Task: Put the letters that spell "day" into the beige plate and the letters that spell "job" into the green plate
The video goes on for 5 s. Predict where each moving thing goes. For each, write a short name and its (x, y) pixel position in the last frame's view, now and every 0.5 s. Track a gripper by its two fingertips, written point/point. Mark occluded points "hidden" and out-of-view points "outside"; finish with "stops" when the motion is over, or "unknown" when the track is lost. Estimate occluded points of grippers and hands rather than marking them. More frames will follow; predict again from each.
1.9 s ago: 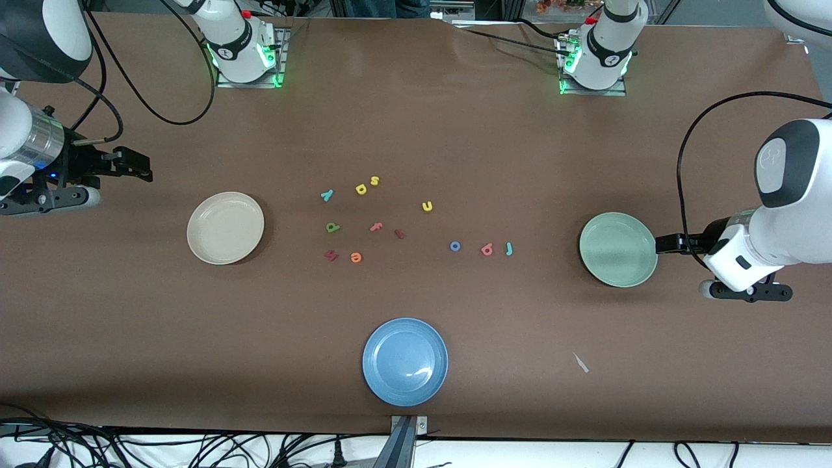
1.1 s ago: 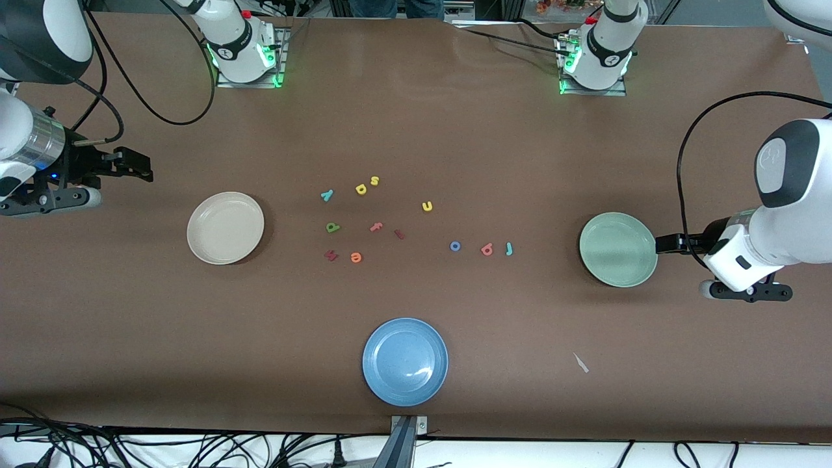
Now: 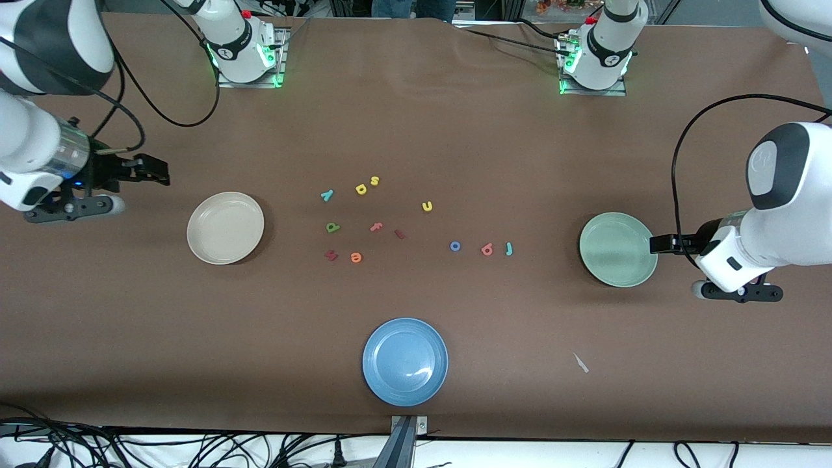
teal letter y: (326, 195) (326, 195) (326, 195) (326, 195) (326, 195) (326, 195) (326, 195) (326, 195) (326, 195) (326, 196) (309, 198)
robot's left gripper: (653, 247)/(699, 248) (590, 259)/(631, 254) (548, 256)/(584, 247) (515, 253)/(549, 244) (508, 255)/(542, 246) (502, 258)/(535, 249) (497, 256)/(528, 247) (497, 251)/(527, 243) (496, 247)/(525, 239) (502, 246)/(519, 241) (505, 245)/(513, 243)
robot's right gripper: (120, 187)/(166, 181) (191, 198)/(233, 195) (247, 206)/(286, 204) (283, 203)/(318, 203) (297, 192)/(329, 198) (309, 190)/(338, 199) (311, 189)/(339, 197) (318, 186)/(347, 193) (317, 187)/(346, 194) (319, 190)/(341, 195) (322, 193)/(336, 196)

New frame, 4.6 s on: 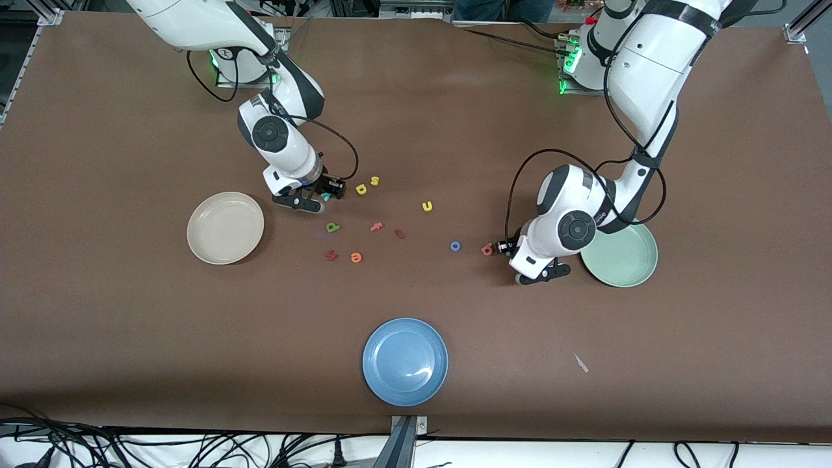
teal letter y: (326, 196) (305, 199) (284, 201) (260, 205) (219, 222) (229, 233) stops
robot's left gripper: (502, 245)/(518, 241) (505, 245)/(513, 243) (508, 244)/(510, 243) (547, 240)/(550, 239) (609, 243)/(612, 243) (629, 243)/(632, 243) (625, 252)/(636, 251) (545, 255)/(578, 244) (477, 251)/(505, 238) (478, 252)/(501, 240) (475, 250)/(494, 240)
robot's right gripper: (320, 191)/(339, 195) (324, 194)/(335, 196) (319, 192)/(324, 193) (252, 202)/(258, 202) (211, 217)/(219, 216) (208, 214)/(238, 210) (274, 207)/(305, 209) (311, 217)/(339, 222) (319, 219)/(346, 225) (316, 225)/(342, 231) (321, 227)/(339, 232)

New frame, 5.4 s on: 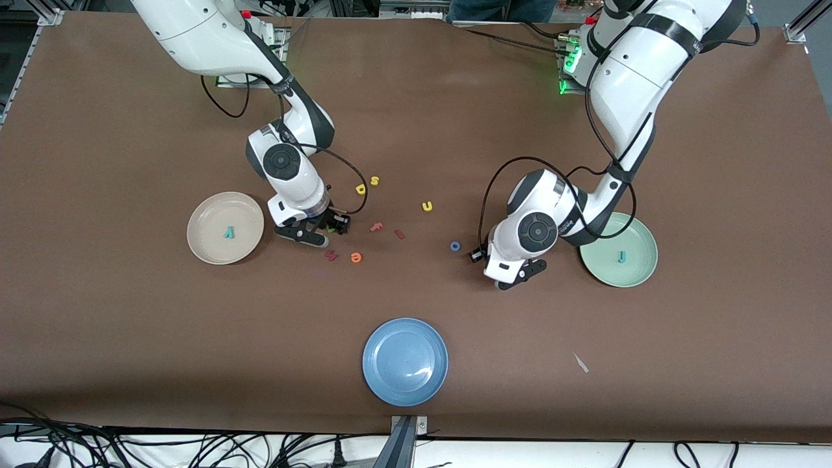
green letter d: (333, 227) (333, 227) (333, 227) (314, 229) (288, 225) (261, 220) (235, 214) hidden (235, 214) stops
robot's left gripper: (478, 251)/(492, 244) (480, 252)/(490, 246) (533, 262)/(544, 257) (612, 260)/(625, 257) (619, 253)/(639, 249) (613, 258)/(647, 252) (571, 266)/(606, 255) (493, 253)/(525, 237) (447, 255)/(475, 237) (444, 252)/(469, 236) (442, 249)/(462, 236)
robot's right gripper: (323, 226)/(341, 231) (327, 227)/(341, 231) (328, 228)/(340, 231) (313, 226)/(326, 229) (244, 220)/(259, 221) (216, 206)/(232, 206) (214, 202)/(242, 204) (264, 192)/(291, 197) (313, 178)/(339, 186) (337, 176)/(362, 185) (345, 180)/(369, 189)

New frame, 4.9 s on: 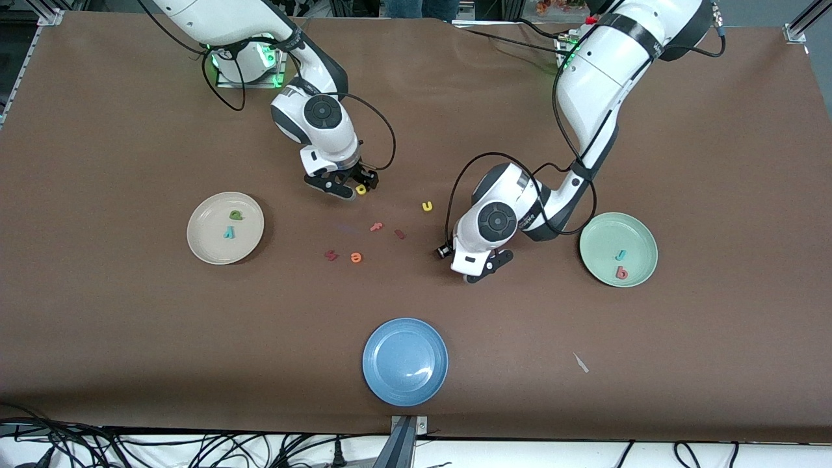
yellow letter a: (361, 189) (361, 189) (360, 190) (356, 192) (322, 204) (260, 210) (199, 216) (212, 230) stops
robot's left gripper: (442, 250)/(464, 236) (445, 246)/(454, 240) (446, 245)/(453, 240) (458, 254)/(465, 249) (560, 248)/(570, 243) (622, 239)/(632, 237) (610, 236)/(633, 232) (650, 256)/(692, 248) (697, 232)/(750, 224) (698, 223)/(754, 218) (682, 222)/(736, 220)
robot's right gripper: (344, 178)/(368, 188) (348, 184)/(372, 192) (355, 188)/(369, 192) (355, 191)/(365, 194) (318, 205)/(328, 208) (242, 214)/(254, 214) (187, 218)/(199, 216) (179, 213)/(209, 209) (166, 211)/(206, 205) (128, 197)/(175, 190) (95, 185)/(142, 179)

